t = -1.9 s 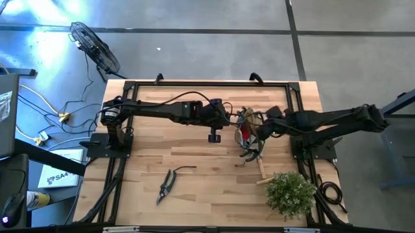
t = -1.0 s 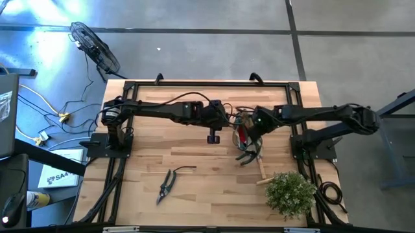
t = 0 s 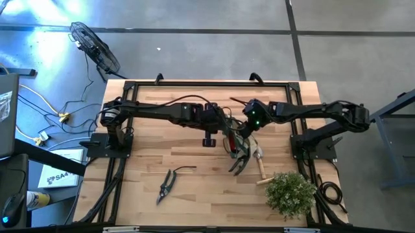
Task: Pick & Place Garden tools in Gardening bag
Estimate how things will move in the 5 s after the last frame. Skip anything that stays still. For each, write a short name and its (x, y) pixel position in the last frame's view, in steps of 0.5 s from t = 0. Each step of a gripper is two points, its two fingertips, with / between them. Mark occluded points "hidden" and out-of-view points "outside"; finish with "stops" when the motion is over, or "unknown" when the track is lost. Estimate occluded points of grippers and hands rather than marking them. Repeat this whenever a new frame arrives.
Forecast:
floral gardening bag: (237, 137) (240, 138) (242, 135) (243, 133) (243, 134) (242, 134) (233, 136) (227, 138) stops
dark green pruning shears: (242, 159) (241, 160) (246, 159) (244, 159) (244, 159) (246, 161) (234, 162) (221, 162) stops
robot's right gripper: (241, 129)/(241, 129) (244, 129)/(244, 129) (256, 125)/(256, 125) (263, 125)/(263, 125) (261, 135)/(261, 135) (249, 138)/(249, 138) (235, 135)/(235, 135) (226, 137)/(226, 137) (238, 129)/(238, 129) (239, 127)/(239, 126) (237, 147)/(235, 140)

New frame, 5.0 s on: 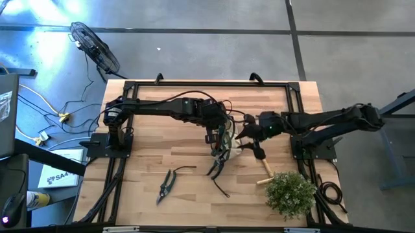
floral gardening bag: (226, 138) (226, 138) (228, 138) (228, 138) (228, 138) (230, 138) (234, 138) stops
dark green pruning shears: (219, 162) (219, 162) (220, 164) (220, 164) (220, 164) (223, 164) (231, 164) (235, 164) stops
robot's left gripper: (219, 124)/(219, 124) (219, 124)/(219, 124) (220, 125)/(220, 125) (220, 125)/(220, 125) (221, 125)/(221, 125) (221, 125)/(221, 125) (225, 126)/(225, 126) (226, 126)/(226, 126) (226, 127)/(226, 127) (226, 127)/(226, 128) (226, 123)/(227, 131)
robot's right gripper: (237, 147)/(235, 140) (233, 144)/(232, 137) (231, 145)/(230, 139) (232, 144)/(231, 140) (232, 141)/(232, 140) (240, 139)/(240, 139) (252, 138)/(252, 138) stops

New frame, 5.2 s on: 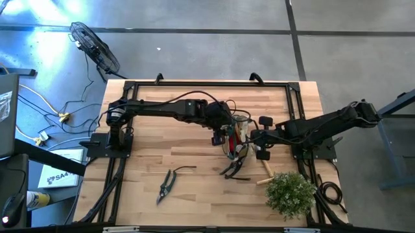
robot's left gripper: (226, 122)/(228, 132) (227, 116)/(229, 126) (228, 113)/(230, 124) (227, 113)/(229, 124) (226, 114)/(228, 125) (226, 115)/(228, 126) (226, 119)/(228, 129) (226, 119)/(227, 129) (225, 122)/(225, 128) (225, 127)/(225, 127) (226, 130)/(226, 130)

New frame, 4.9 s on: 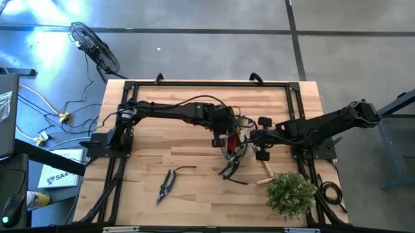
robot's left gripper: (226, 130)/(226, 130) (225, 129)/(225, 130) (225, 120)/(226, 130) (223, 116)/(224, 129) (210, 148)/(211, 162) (217, 158)/(219, 171) (219, 158)/(224, 170) (222, 162)/(227, 172) (223, 161)/(227, 172) (224, 159)/(228, 170) (225, 163)/(229, 173)

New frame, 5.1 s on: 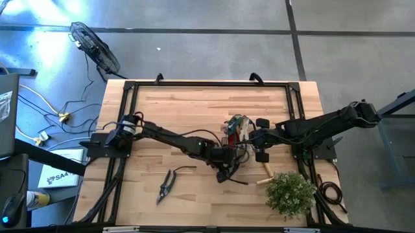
dark green pruning shears: (233, 164) (233, 164) (233, 164) (233, 163) (233, 162) (231, 159) (230, 158) (230, 158) (230, 157) (229, 149) (226, 150)
robot's left gripper: (225, 162)/(229, 173) (226, 164)/(229, 173) (229, 167)/(229, 168) (230, 165)/(230, 166) (230, 163)/(230, 164) (224, 158)/(224, 159) (223, 158)/(223, 160) (222, 159)/(222, 160) (225, 157)/(226, 158) (224, 149)/(225, 150) (221, 151)/(222, 151)
robot's right gripper: (250, 143)/(250, 143) (250, 143)/(250, 143) (250, 143)/(250, 143) (250, 144)/(250, 144) (250, 136)/(250, 136) (255, 133)/(255, 133) (256, 139)/(257, 136) (256, 139)/(258, 130) (263, 158)/(259, 147) (244, 155)/(245, 149) (231, 160)/(231, 157)

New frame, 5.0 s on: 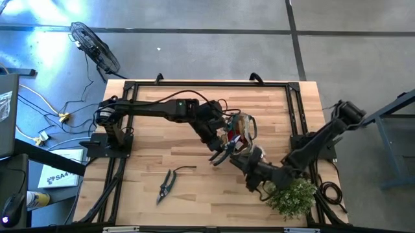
dark green pruning shears: (226, 150) (225, 151) (226, 150) (229, 151) (241, 173) (246, 175) (244, 164) (242, 153) (241, 147) (242, 142) (244, 139)
robot's left gripper: (221, 151)/(222, 151) (221, 151)/(221, 152) (221, 148)/(222, 149) (224, 145)/(226, 147) (224, 140)/(224, 142) (212, 149)/(212, 152) (206, 163)/(206, 168) (208, 159)/(208, 165) (208, 159)/(208, 164) (209, 158)/(209, 163) (208, 155)/(208, 160)
robot's right gripper: (231, 160)/(231, 157) (225, 156)/(225, 153) (224, 153)/(224, 152) (229, 150)/(230, 149) (247, 173)/(247, 170) (240, 182)/(240, 179) (247, 164)/(245, 162) (239, 154)/(238, 151) (237, 149)/(237, 146) (238, 148)/(238, 145) (245, 140)/(245, 137)

